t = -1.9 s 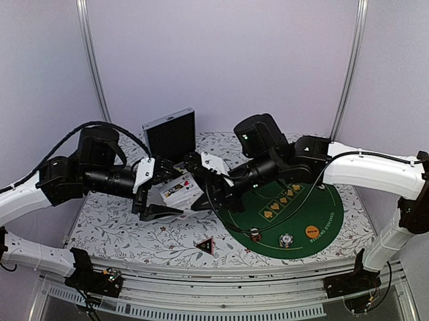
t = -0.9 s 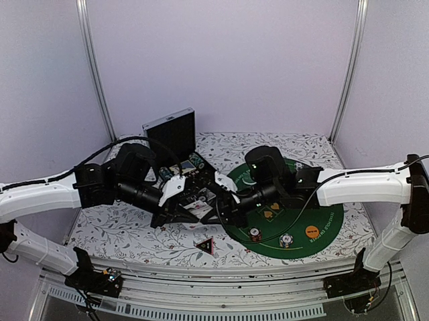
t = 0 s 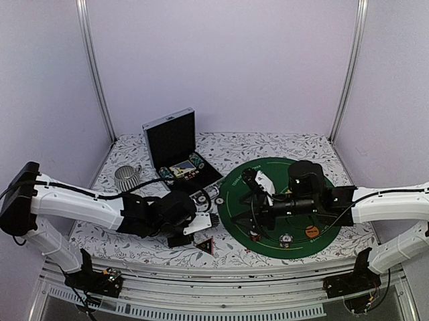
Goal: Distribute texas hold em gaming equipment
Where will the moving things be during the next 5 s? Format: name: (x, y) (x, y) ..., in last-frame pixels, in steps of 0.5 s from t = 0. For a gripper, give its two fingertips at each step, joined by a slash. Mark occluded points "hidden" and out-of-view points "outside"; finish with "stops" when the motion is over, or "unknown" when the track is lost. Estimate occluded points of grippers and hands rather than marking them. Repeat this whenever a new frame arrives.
black and red triangular marker: (206, 246) (207, 247) (211, 254) stops
robot's left gripper: (193, 228)/(193, 230) (189, 239)/(190, 241) (194, 244)/(194, 249) (195, 241)/(195, 256) (196, 235)/(196, 258) (190, 237)/(192, 262) (180, 217)/(192, 242) (161, 237)/(173, 241) (167, 241)/(176, 241) (176, 243)/(183, 243) (174, 237)/(182, 237)
robot's right gripper: (231, 220)/(238, 202) (236, 216)/(248, 204) (222, 221)/(234, 212) (206, 222)/(218, 214) (195, 218)/(206, 210) (197, 221)/(208, 214) (205, 225)/(217, 220) (204, 235)/(214, 233) (203, 242)/(211, 240) (198, 240)/(205, 239) (194, 239)/(205, 235)

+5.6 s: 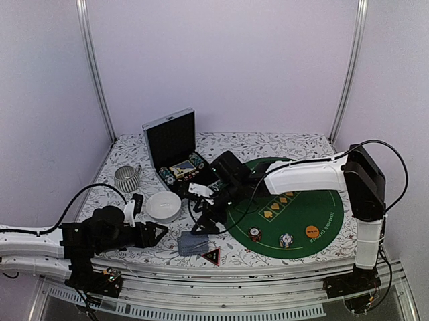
robot's left gripper: (155, 229)/(167, 229) (150, 228)/(166, 229) (149, 226)/(165, 228) (148, 225)/(164, 227) (159, 230)/(172, 236) (165, 233)/(177, 241) (169, 228)/(184, 246) (192, 221)/(193, 254) (191, 229)/(192, 257) (192, 230)/(193, 255) (190, 235)/(191, 259)
robot's right gripper: (192, 234)/(195, 212) (193, 252)/(189, 228) (193, 257)/(188, 233) (187, 251)/(183, 226) (186, 251)/(182, 226) (198, 224)/(212, 218) (193, 234)/(207, 231) (200, 236)/(214, 234) (200, 236)/(214, 234) (201, 235)/(215, 234) (203, 231)/(217, 230)

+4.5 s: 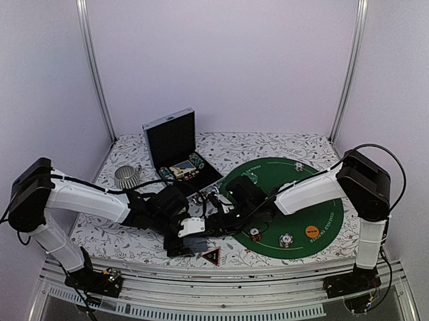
deck of playing cards: (193, 243) (194, 243) (194, 242) (194, 236) (195, 228) (193, 219) (192, 216) stops
blue-backed playing card: (193, 241) (194, 241) (194, 239) (194, 234) (195, 226) (194, 217) (193, 214) (195, 214) (197, 213) (204, 209) (219, 186)
robot's left gripper: (192, 230)/(193, 255) (190, 235)/(190, 260) (187, 233)/(191, 257) (190, 237)/(192, 254) (189, 224)/(192, 241) (190, 211)/(193, 230) (187, 208)/(191, 226) (186, 209)/(190, 227) (186, 210)/(189, 228) stops
robot's right gripper: (201, 235)/(215, 234) (203, 231)/(217, 230) (205, 228)/(219, 226) (209, 224)/(224, 223) (208, 217)/(222, 215) (194, 216)/(208, 213) (199, 213)/(213, 210) (203, 213)/(210, 212) (207, 213)/(212, 212) (211, 211)/(212, 211) (219, 192)/(220, 192)

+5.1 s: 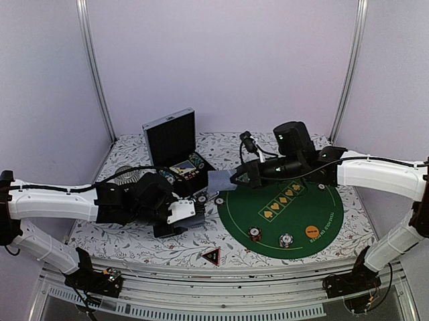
deck of playing cards: (190, 218) (184, 213) (187, 201) (186, 200) (185, 199) stops
blue-backed playing card: (223, 180) (265, 174) (268, 173) (263, 178) (264, 175) (275, 168) (289, 166) (287, 169) (293, 171) (298, 175) (302, 173)
robot's left gripper: (182, 211)/(185, 229) (178, 205)/(181, 223) (182, 191)/(186, 210) (178, 193)/(182, 212) stops
robot's right gripper: (231, 181)/(232, 181) (273, 174)/(273, 175) (276, 174)/(277, 174) (269, 176)/(270, 176) (265, 175)/(266, 175) (287, 167)/(288, 167) (295, 166)/(296, 166) (294, 170)/(294, 170) (300, 170)/(301, 170) (304, 175)/(304, 175) (308, 173)/(308, 173)

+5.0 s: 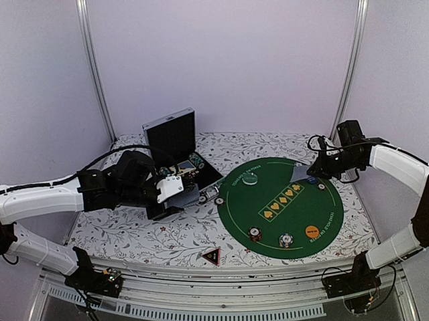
blue-backed playing card: (302, 173) (301, 206) (301, 206) (302, 206) (304, 209) (305, 213) (315, 216) (334, 233) stops
robot's right gripper: (308, 173)/(308, 173) (311, 197)/(311, 197) (295, 200)/(307, 202) (292, 212)/(307, 206) (299, 212)/(302, 210) (300, 212)/(300, 212) (310, 214)/(311, 214) (328, 232)/(329, 232) (317, 225)/(330, 222) (215, 179)/(226, 177) (188, 199)/(200, 196)

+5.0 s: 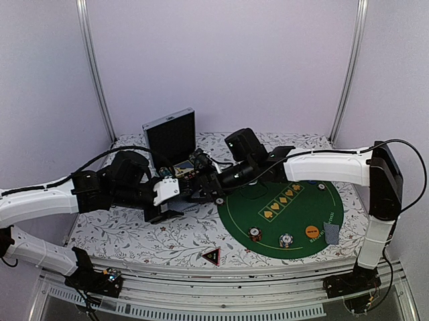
robot's right gripper: (188, 199)/(200, 196) (194, 201)/(206, 198) (192, 195)/(197, 194) (189, 195)/(200, 194) (184, 198)/(187, 199) (184, 200)/(186, 200) (184, 201)/(186, 202) (184, 195)/(191, 195) (199, 185)/(206, 185) (203, 189)/(206, 189) (203, 195)/(204, 195)

